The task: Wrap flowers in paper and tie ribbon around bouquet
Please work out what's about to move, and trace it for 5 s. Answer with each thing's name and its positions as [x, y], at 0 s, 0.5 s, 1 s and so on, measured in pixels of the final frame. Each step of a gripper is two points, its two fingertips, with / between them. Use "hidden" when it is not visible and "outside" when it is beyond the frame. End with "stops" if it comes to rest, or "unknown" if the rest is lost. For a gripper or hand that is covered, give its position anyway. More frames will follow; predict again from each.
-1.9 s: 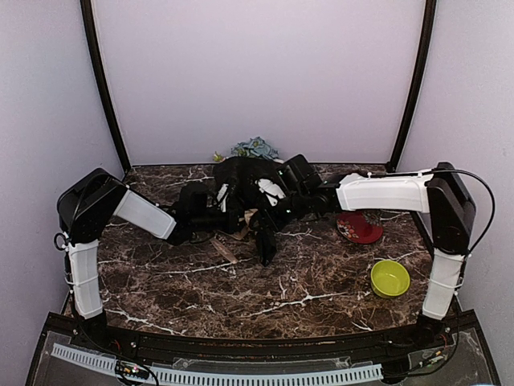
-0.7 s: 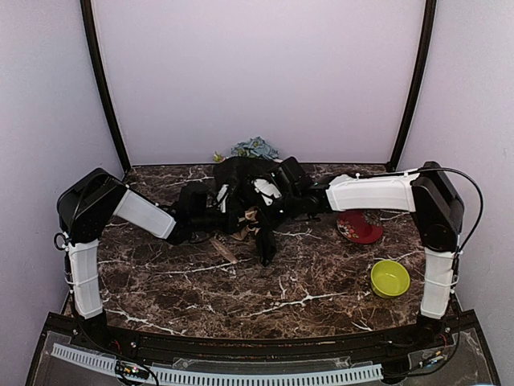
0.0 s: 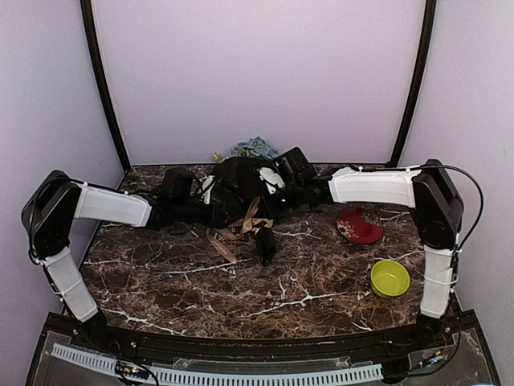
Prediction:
tan ribbon: [242, 228] [241, 228] [241, 228] [246, 229] [256, 231] [262, 232] stops
left gripper: [230, 216]/[227, 226] [223, 223]/[221, 230] [216, 230]/[214, 235] [234, 233]/[233, 236] [271, 233]/[270, 236] [294, 233]/[289, 238] [283, 227]/[275, 237] [265, 221]/[257, 232] [259, 227]/[250, 237] [259, 224]/[248, 238] [257, 223]/[246, 238]

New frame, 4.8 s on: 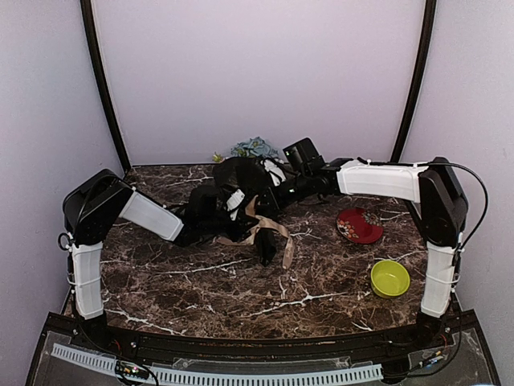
left gripper: [259, 221]/[247, 238] [253, 225]/[245, 239] [248, 230]/[244, 240] [247, 231]/[243, 240] [247, 231]/[244, 242] [250, 231]/[247, 240] [248, 228]/[242, 238] [247, 228]/[242, 238] [247, 229]/[242, 239] [246, 231]/[241, 240] [243, 234]/[239, 240]
right gripper: [259, 196]/[264, 205] [266, 198]/[272, 207] [273, 199]/[279, 209] [262, 207]/[272, 217] [259, 210]/[271, 220] [259, 209]/[272, 220] [262, 207]/[274, 218] [274, 194]/[282, 204] [268, 204]/[276, 212] [261, 213]/[270, 222] [257, 222]/[266, 230]

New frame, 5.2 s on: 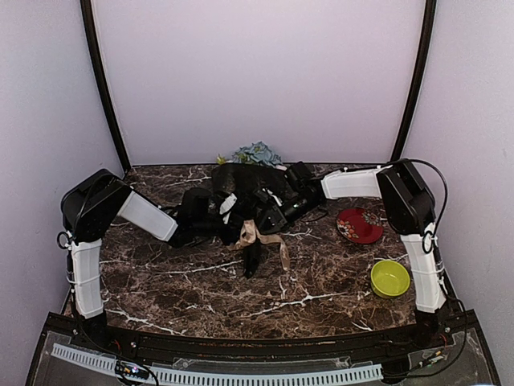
left gripper: [242, 235]/[239, 240] [242, 236]/[239, 240] [237, 236]/[233, 242] [234, 236]/[227, 244] [231, 236]/[221, 246] [227, 233]/[217, 244] [224, 229]/[212, 240] [226, 227]/[213, 239] [237, 230]/[223, 241] [246, 232]/[231, 242] [245, 227]/[233, 235]

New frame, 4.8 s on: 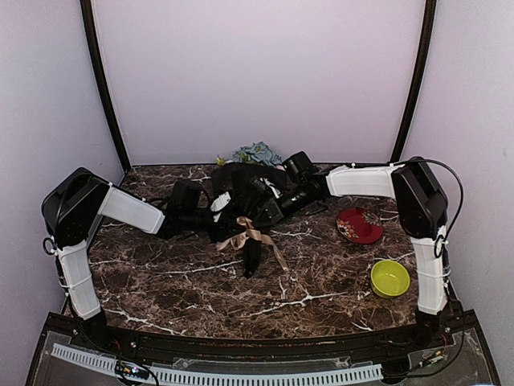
left gripper: [245, 228]/[230, 238] [246, 225]/[238, 230] stops

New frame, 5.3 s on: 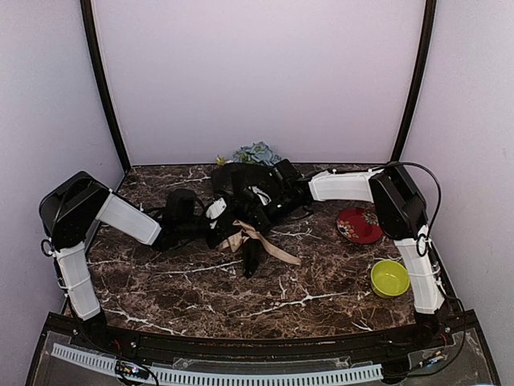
left gripper: [240, 228]/[237, 232] [241, 236]/[238, 239] [242, 244]/[238, 248] [243, 252]/[239, 257] [235, 248]/[232, 252] [227, 244]/[224, 247] [219, 240]/[217, 243] [212, 241]/[210, 244] stops
right gripper: [250, 225]/[258, 232] [250, 225]/[258, 231] [251, 225]/[258, 231] [252, 224]/[258, 230] [255, 222]/[260, 227] [259, 220]/[263, 224] [263, 218]/[266, 222] [277, 225]/[280, 228] [288, 239]/[291, 243] stops

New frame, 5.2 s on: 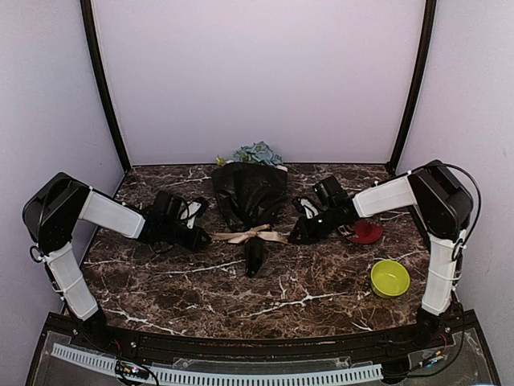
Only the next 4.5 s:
left gripper: [212, 238]/[210, 242] [210, 216]/[199, 225] [233, 238]/[236, 250] [234, 241]/[234, 248] [233, 245]/[230, 249] [228, 257]/[226, 260] stops
right gripper: [288, 238]/[291, 242] [283, 211]/[292, 217] [259, 219]/[269, 226] [254, 219]/[261, 224] [251, 217]/[255, 220] [256, 209]/[259, 212] [261, 209]/[264, 213] [291, 236]/[294, 240] [305, 248]/[309, 252] [296, 232]/[306, 236]

